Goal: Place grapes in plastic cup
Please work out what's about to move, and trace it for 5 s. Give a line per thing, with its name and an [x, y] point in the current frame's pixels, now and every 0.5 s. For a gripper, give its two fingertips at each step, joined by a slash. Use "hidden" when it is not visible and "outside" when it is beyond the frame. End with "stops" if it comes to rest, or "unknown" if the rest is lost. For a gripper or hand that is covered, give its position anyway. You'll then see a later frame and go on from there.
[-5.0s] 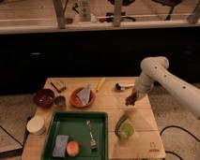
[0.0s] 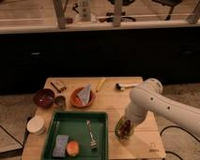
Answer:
bunch of dark red grapes: [125, 129] [125, 129] [125, 130] [125, 131] [125, 131] [124, 132] [124, 133] stops
robot's right gripper: [129, 127]/[128, 126] [130, 128]/[128, 127] [130, 129]/[129, 127] [129, 129]/[128, 128] [129, 129]/[127, 128] [128, 130]/[127, 129] [128, 130]/[127, 129] stops

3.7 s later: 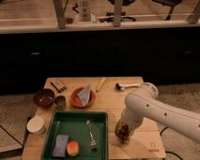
bunch of dark red grapes: [124, 134] [124, 134] [124, 135] [125, 134] [127, 132] [127, 130] [128, 129] [141, 133] [148, 135] [148, 135] [147, 136]
green plastic cup: [126, 131] [126, 131] [126, 131] [126, 131] [127, 132] [127, 131] [127, 131] [135, 137] [145, 149] [147, 150] [149, 152]
robot's right gripper: [127, 130]/[126, 130] [127, 131]/[126, 130] [127, 131]/[125, 130] [128, 130]/[127, 129] [130, 128]/[129, 127] [136, 132]/[122, 123] [141, 134]/[119, 120] stops

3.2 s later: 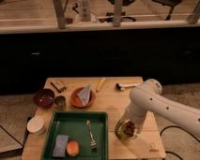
bunch of dark red grapes: [129, 129] [149, 136] [148, 135] [147, 135] stops
green plastic cup: [128, 131] [140, 141] [146, 149] [148, 151] [150, 152] stops

